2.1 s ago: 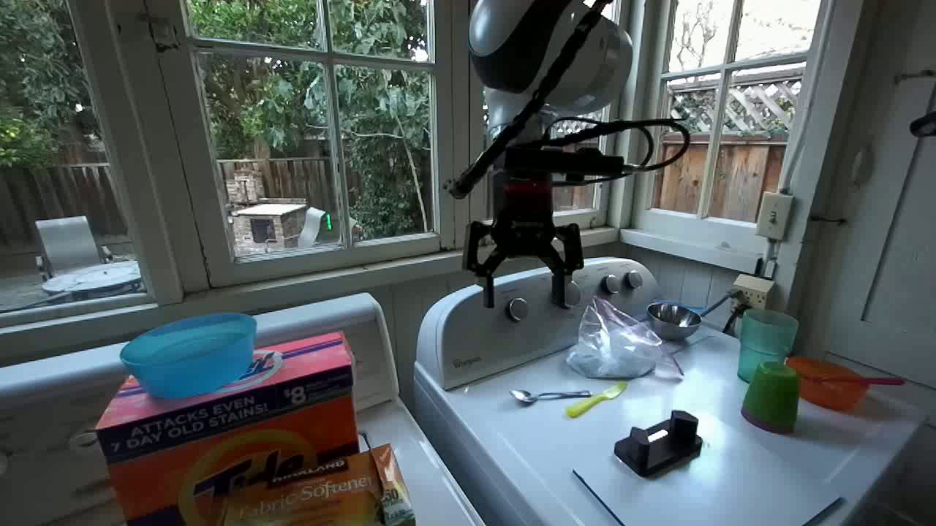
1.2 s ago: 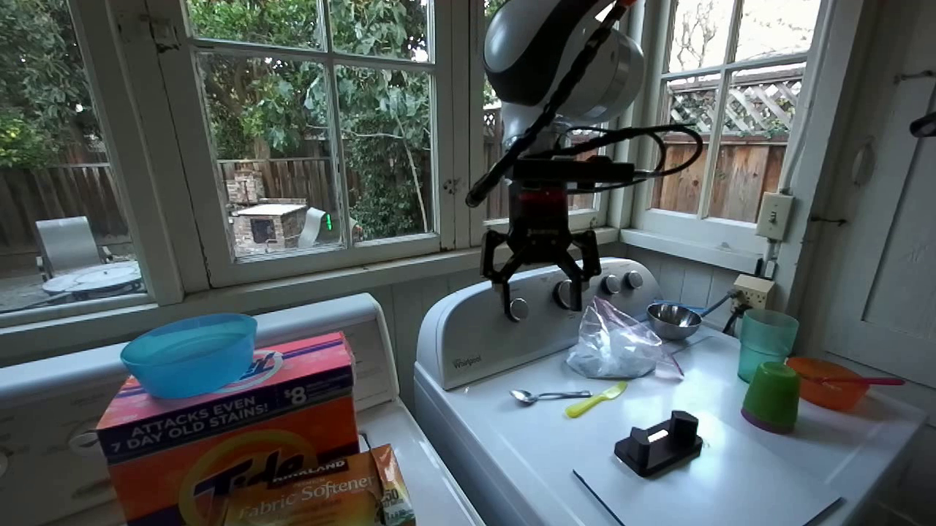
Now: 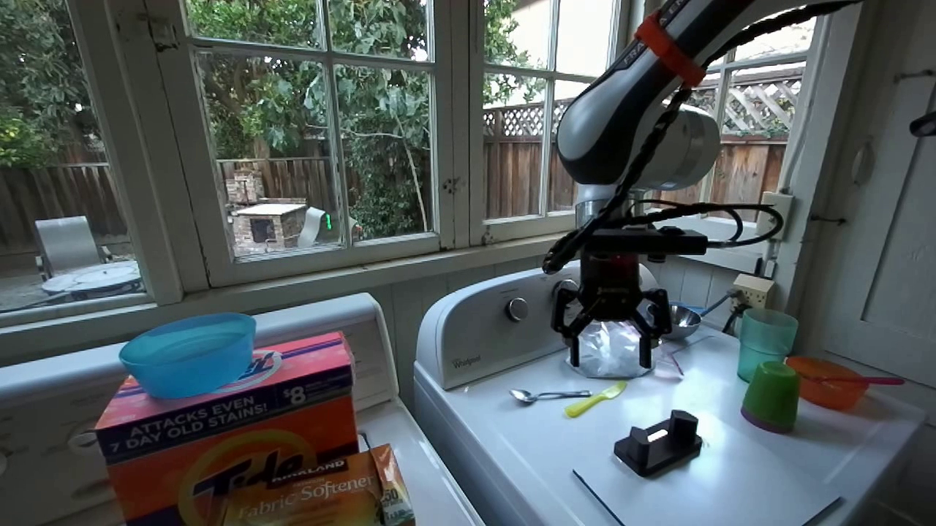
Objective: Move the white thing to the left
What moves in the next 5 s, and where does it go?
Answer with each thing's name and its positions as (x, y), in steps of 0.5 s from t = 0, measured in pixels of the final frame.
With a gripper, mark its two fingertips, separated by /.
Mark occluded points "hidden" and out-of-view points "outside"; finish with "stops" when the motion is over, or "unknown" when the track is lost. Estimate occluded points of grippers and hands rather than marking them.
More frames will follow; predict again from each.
gripper: (644, 368)/(579, 368) (645, 377)/(582, 376) (663, 403)/(602, 401) (663, 426)/(604, 424) (662, 437)/(605, 432) (662, 445)/(613, 441) (662, 446)/(615, 440) (661, 443)/(611, 435) (658, 444)/(624, 439) (652, 444)/(633, 442) (655, 438)/(636, 436)

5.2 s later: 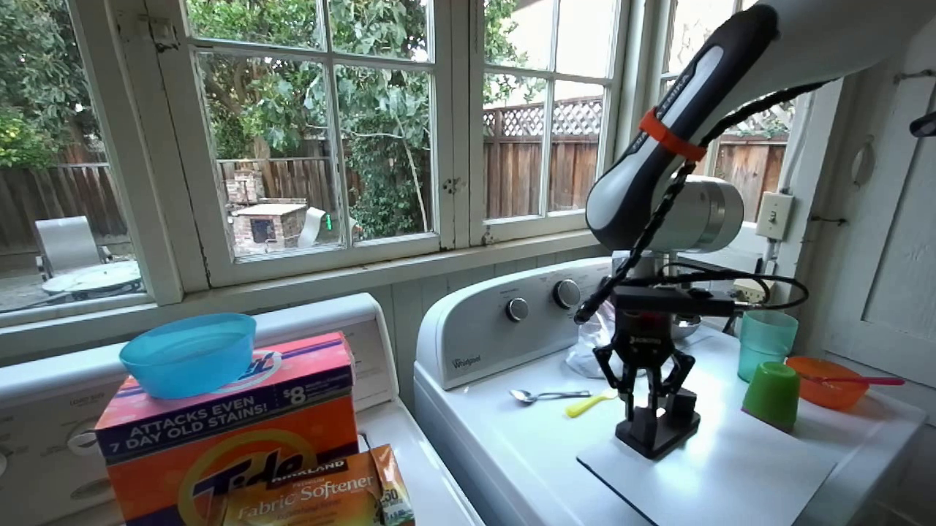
white board with black handle: (705, 465) (687, 454) (668, 444) (621, 452) (574, 461) (515, 479) (528, 487) (529, 501) (528, 508) (520, 513) (510, 514)
gripper: (652, 424)/(633, 423) (628, 399)/(610, 401) (622, 399)/(605, 402) (590, 412)/(577, 417) (536, 439)/(529, 450) (494, 462)/(494, 475) (510, 470)/(510, 484) (519, 503)/(519, 519) (518, 517)/outside outside outside

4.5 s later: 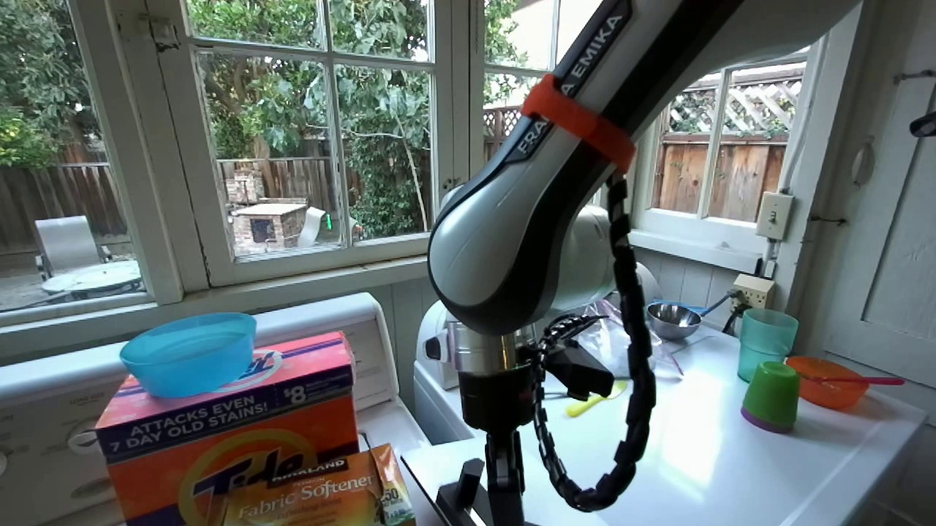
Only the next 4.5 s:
white board with black handle: (519, 513) (510, 514) (503, 516) stops
gripper: outside outside outside outside outside outside outside outside outside (513, 476)/(506, 509)

